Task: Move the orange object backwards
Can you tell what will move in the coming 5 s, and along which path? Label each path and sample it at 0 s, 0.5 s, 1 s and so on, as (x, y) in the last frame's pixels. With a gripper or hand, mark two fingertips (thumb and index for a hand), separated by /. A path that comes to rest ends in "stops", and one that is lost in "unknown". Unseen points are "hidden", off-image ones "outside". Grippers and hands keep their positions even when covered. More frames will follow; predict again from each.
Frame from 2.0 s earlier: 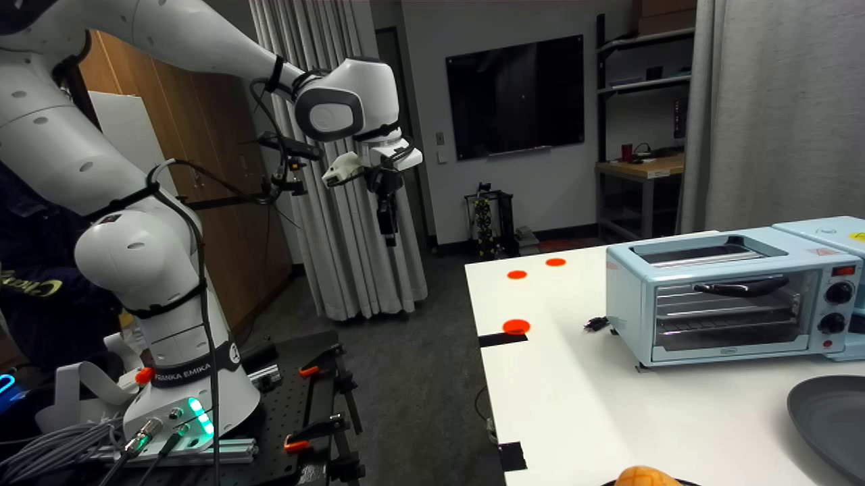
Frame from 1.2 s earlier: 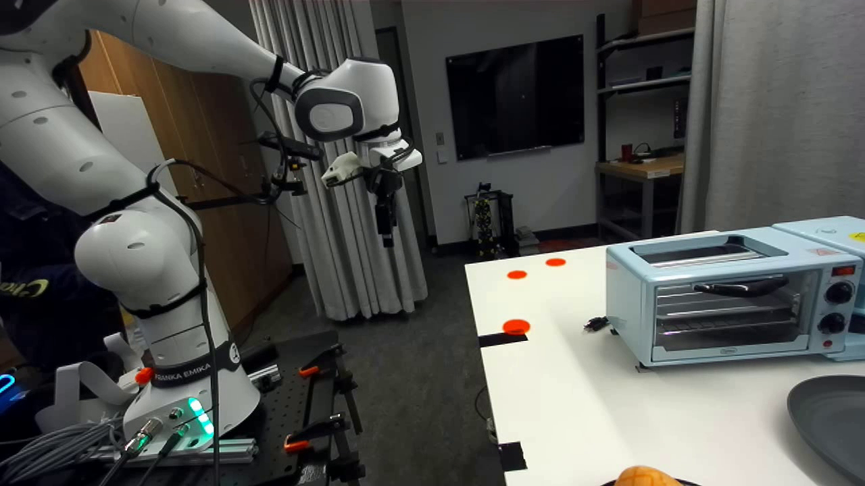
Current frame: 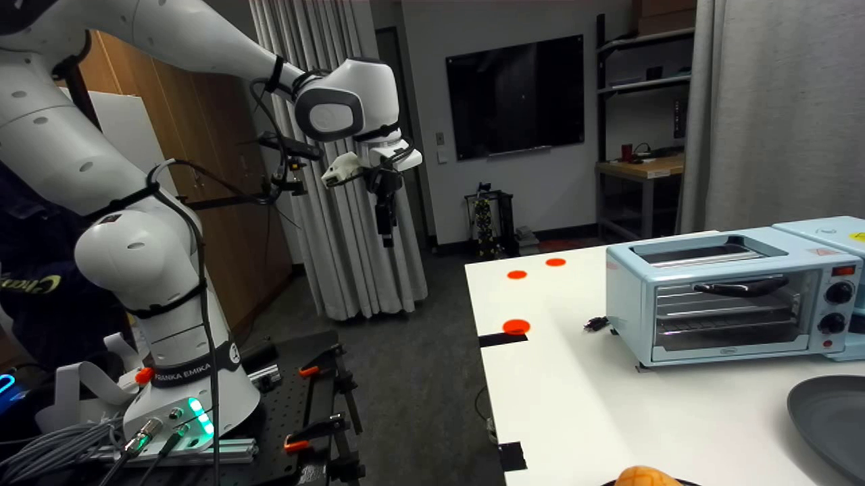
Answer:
hand on the left: outside outside outside outside outside outside (2, 293)/(22, 304) (7, 297)/(32, 308) (22, 287)/(54, 296) (58, 244)/(82, 262) outside
hand on the right: outside outside outside outside outside outside (104, 348)/(83, 348) (102, 360)/(86, 365) (95, 366)/(80, 372) (112, 334)/(106, 344) outside

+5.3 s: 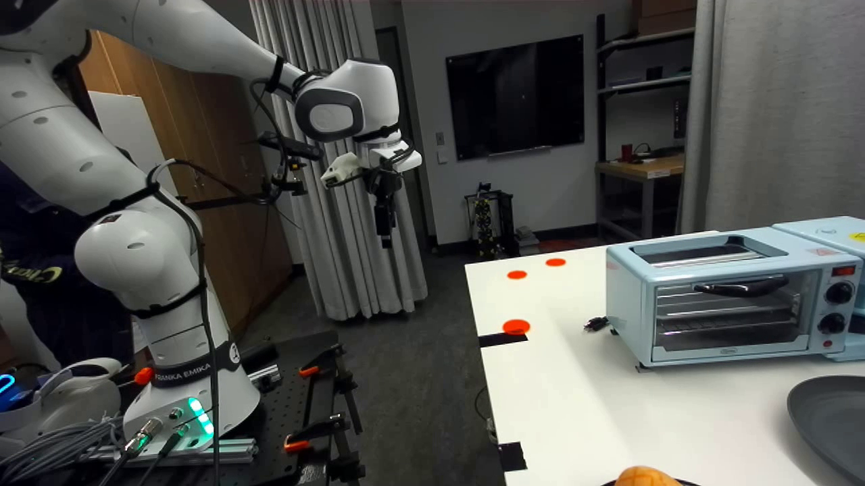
gripper: (388, 247)/(392, 228) (437, 242)/(438, 226) (459, 262)/(459, 247) (462, 266)/(461, 250) (487, 275)/(486, 257) (502, 295)/(499, 276) (505, 307)/(501, 288) (508, 314)/(504, 295) (507, 313)/(503, 294) (507, 333)/(503, 313) (512, 344)/(508, 323)

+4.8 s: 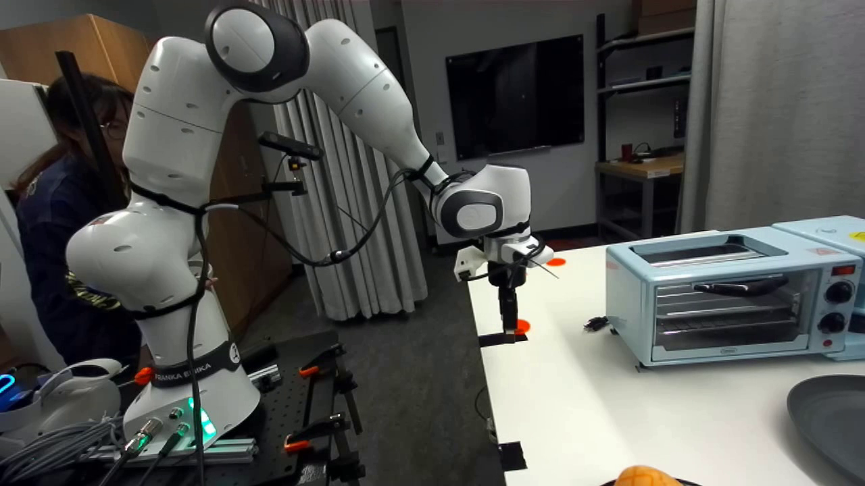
flat orange disc: (516, 327) (516, 327) (516, 327) (518, 325) (520, 324) (526, 322) (539, 321) (547, 321) stops
hand on the left: outside (203, 271)/(223, 282) (210, 270)/(228, 279) (226, 263)/(244, 269) (242, 256)/(260, 259) (252, 252)/(269, 254) (249, 253)/(266, 258) (241, 257)/(258, 261) (232, 262)/(249, 262) outside outside
gripper: (510, 342)/(506, 321) (515, 350)/(510, 329) (514, 355)/(511, 341) (510, 344)/(510, 343) (509, 337)/(509, 337) (511, 326)/(511, 326) (524, 316)/(524, 316) (551, 311)/(550, 311) (570, 313)/(570, 313) (578, 308)/(578, 308) (538, 288)/(538, 288)

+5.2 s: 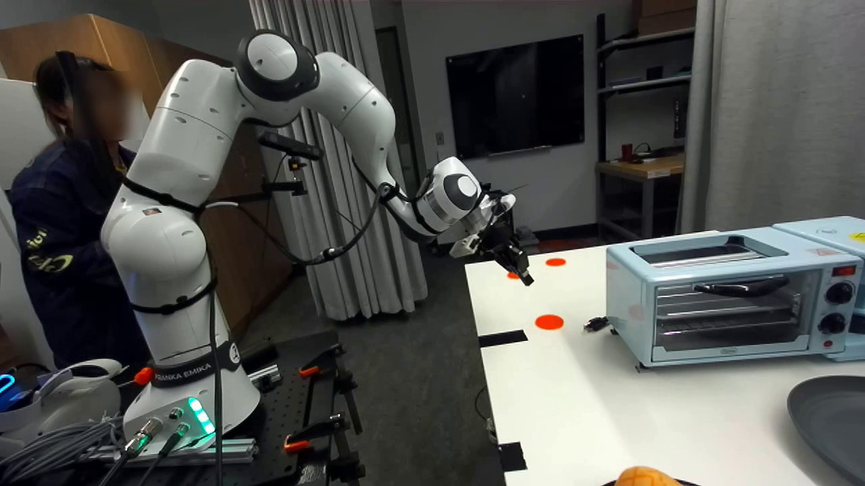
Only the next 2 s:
hand on the left: outside (89, 204)/(105, 213) (76, 204)/(95, 217) (59, 203)/(86, 215) outside
gripper: (530, 282)/(530, 282) (506, 273)/(506, 273) (493, 264)/(492, 264) (475, 253)/(475, 252) (474, 253)/(473, 253)

